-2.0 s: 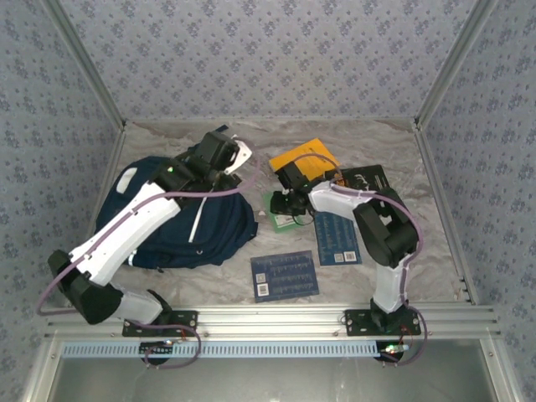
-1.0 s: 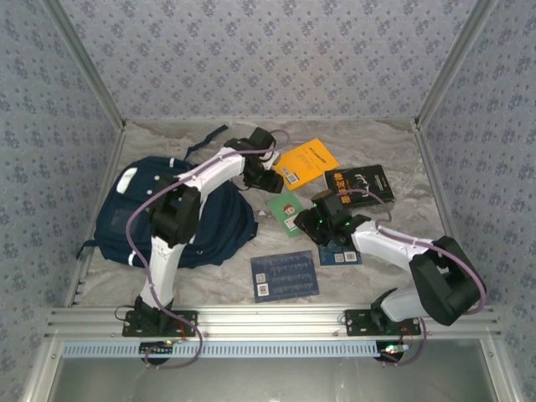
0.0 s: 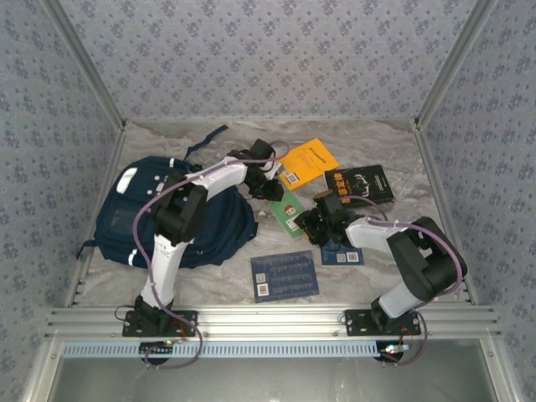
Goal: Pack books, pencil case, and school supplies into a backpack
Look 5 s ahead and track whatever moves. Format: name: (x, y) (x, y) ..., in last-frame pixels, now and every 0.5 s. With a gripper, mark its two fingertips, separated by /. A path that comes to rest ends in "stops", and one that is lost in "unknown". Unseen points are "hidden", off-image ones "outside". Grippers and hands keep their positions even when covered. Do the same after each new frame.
green book: (290, 214) (292, 213) (294, 213) (296, 202) (288, 186) (278, 178) (274, 176) (271, 174) (266, 167) (263, 164) (259, 161)
robot's left gripper: (269, 198)/(274, 200) (269, 199)/(271, 200) (272, 208)/(274, 209) (243, 190)/(254, 193) (232, 183)/(247, 179) (250, 180)/(259, 173) (252, 169)/(255, 166) (246, 164)/(248, 163) (240, 158)/(242, 156) (236, 150)/(238, 148) (231, 154)/(233, 153)
robot's right gripper: (297, 223)/(303, 231) (300, 219)/(306, 224) (297, 204)/(302, 210) (301, 203)/(303, 205) (297, 178)/(299, 180) (284, 177)/(286, 179) (283, 175)/(284, 177) (284, 179)/(296, 192) (272, 171)/(277, 182) (265, 163)/(263, 171) (274, 164)/(273, 171)

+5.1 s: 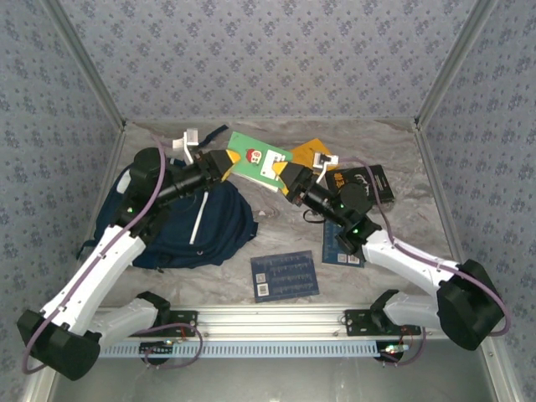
robot's left gripper: (230, 154)/(232, 152) (228, 155)/(231, 153) (230, 158)/(232, 156) (234, 159)/(236, 158) (233, 160)/(235, 158) (229, 164)/(235, 160) (245, 169)/(251, 165) (239, 170)/(247, 167) (236, 170)/(246, 166) (241, 162)/(243, 161) (240, 159)/(242, 158)
robot's right gripper: (275, 165)/(275, 172) (278, 166)/(278, 173) (275, 168)/(276, 173) (265, 165)/(265, 170) (275, 173)/(276, 177) (278, 174)/(278, 175) (276, 173)/(277, 174) (276, 173)/(276, 175) (273, 176)/(273, 177) (271, 176)/(275, 183) (262, 174)/(265, 182)

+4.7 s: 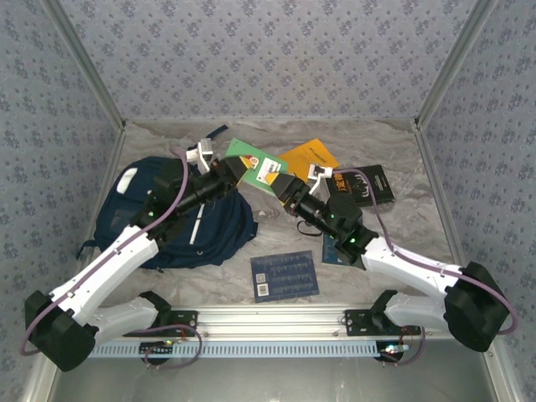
green book: (255, 168) (252, 171) (262, 179) (295, 194) (301, 208) (299, 214) (261, 215) hidden hidden hidden hidden
navy backpack: (173, 214) (173, 214) (173, 214) (173, 214) (173, 214) (178, 214) (207, 216) (213, 215) (213, 214) (210, 214) (195, 218)
robot's left gripper: (241, 160)/(243, 159) (237, 162)/(239, 160) (236, 170)/(239, 168) (187, 193)/(203, 190) (193, 209)/(207, 210) (201, 197)/(201, 197) (194, 178)/(194, 178) (198, 176)/(198, 176) (193, 169)/(193, 169) (182, 170)/(182, 170) (177, 183)/(177, 183)
robot's right gripper: (269, 176)/(273, 184) (264, 172)/(266, 178) (267, 171)/(267, 172) (309, 190)/(310, 191) (314, 202)/(316, 204) (309, 208)/(311, 210) (272, 206)/(274, 207) (217, 204)/(219, 205) (195, 206)/(217, 211) (236, 210)/(262, 206) (291, 228)/(320, 224)

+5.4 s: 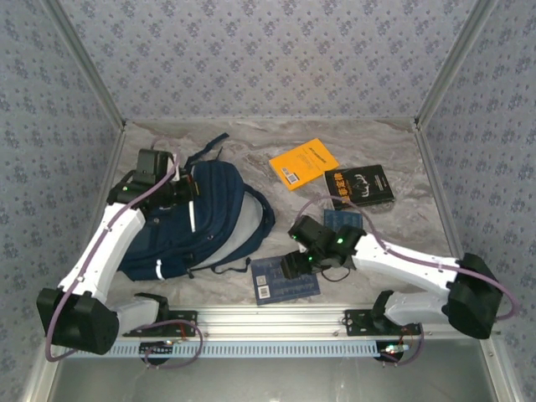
navy blue book: (286, 277) (281, 276) (281, 269) (281, 263) (280, 258) (276, 256) (263, 246) (261, 245) (269, 248) (289, 246) (304, 232)
navy backpack: (192, 222) (189, 224) (189, 225) (189, 226) (188, 227) (187, 227) (181, 226) (179, 225) (180, 225) (181, 225) (208, 218)
robot's left gripper: (184, 191)/(184, 191) (187, 195)/(187, 195) (195, 197)/(195, 197) (202, 202)/(202, 202) (209, 207)/(209, 207) (213, 209)/(213, 209) (210, 212)/(210, 212) (210, 212)/(210, 212) (211, 212)/(211, 212) (207, 205)/(207, 205) (218, 179)/(218, 179)
robot's right gripper: (287, 271)/(305, 265) (289, 275)/(296, 273) (284, 245)/(299, 242) (302, 255)/(316, 262) (296, 251)/(309, 260) (291, 247)/(302, 257) (275, 227)/(283, 235) (262, 225)/(269, 232) (265, 235)/(269, 239) (290, 232)/(292, 233) (314, 210)/(316, 210)

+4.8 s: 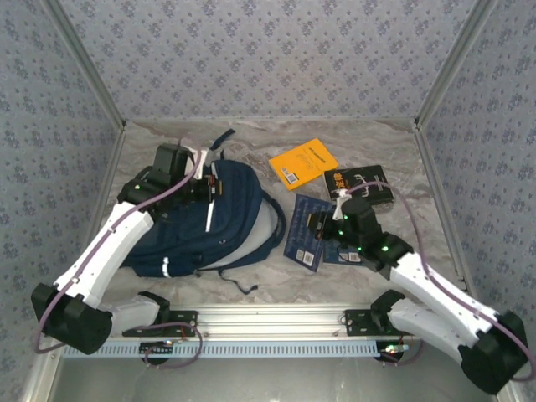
navy blue book: (308, 233) (298, 230) (271, 221) (251, 214) hidden hidden hidden hidden hidden hidden hidden
yellow book: (303, 164) (303, 164) (303, 164) (303, 164) (303, 164) (303, 164) (303, 164) (303, 164) (303, 164) (294, 183) (293, 202)
navy backpack: (201, 221) (218, 214) (227, 214) (234, 213) (234, 212) (229, 210) (206, 215) (188, 221) (178, 223) stops
robot's left gripper: (211, 186)/(211, 186) (219, 172)/(219, 172) (226, 171)/(226, 171) (227, 169)/(227, 169) (227, 165)/(227, 165) (211, 164)/(211, 164) (182, 172)/(182, 172) (186, 188)/(186, 188) (173, 193)/(173, 193) stops
robot's right gripper: (310, 218)/(312, 219) (304, 215)/(306, 215) (271, 207)/(272, 208) (241, 201)/(242, 202) (209, 197)/(225, 202) (236, 209)/(257, 210) (292, 194)/(317, 197) (312, 188)/(335, 193) (281, 162)/(296, 164) (273, 181)/(288, 181) (278, 228)/(294, 225)

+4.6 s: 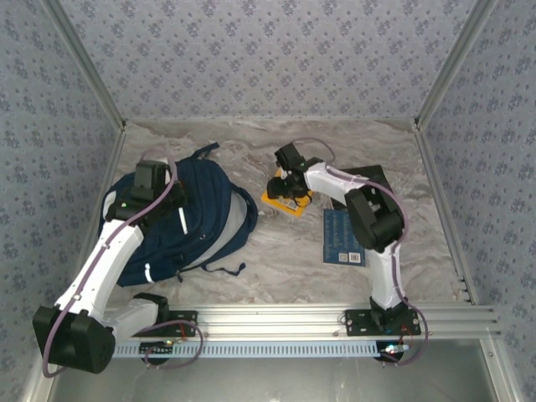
yellow book: (292, 188) (293, 205) (293, 219) (288, 220) (275, 221) stops
navy backpack: (177, 224) (175, 225) (173, 227) (173, 227) (173, 227) (173, 227) (173, 227) (172, 227) (165, 227) (160, 227) (159, 227)
robot's left gripper: (169, 192)/(169, 192) (175, 193)/(175, 193) (195, 201)/(195, 201) (202, 204)/(202, 204) (204, 207)/(204, 207) (204, 207)/(204, 207) (215, 194)/(229, 200) (258, 225)/(273, 229) (238, 221)/(253, 223) (240, 217)/(256, 220) (244, 220)/(256, 222)
robot's right gripper: (274, 195)/(290, 194) (281, 227)/(299, 226) (301, 213)/(320, 217) (289, 214)/(308, 217) (277, 205)/(291, 214) (266, 200)/(274, 211) (292, 209)/(309, 214) (299, 211)/(315, 218) (291, 215)/(308, 220) (284, 216)/(303, 220) (279, 213)/(294, 218)

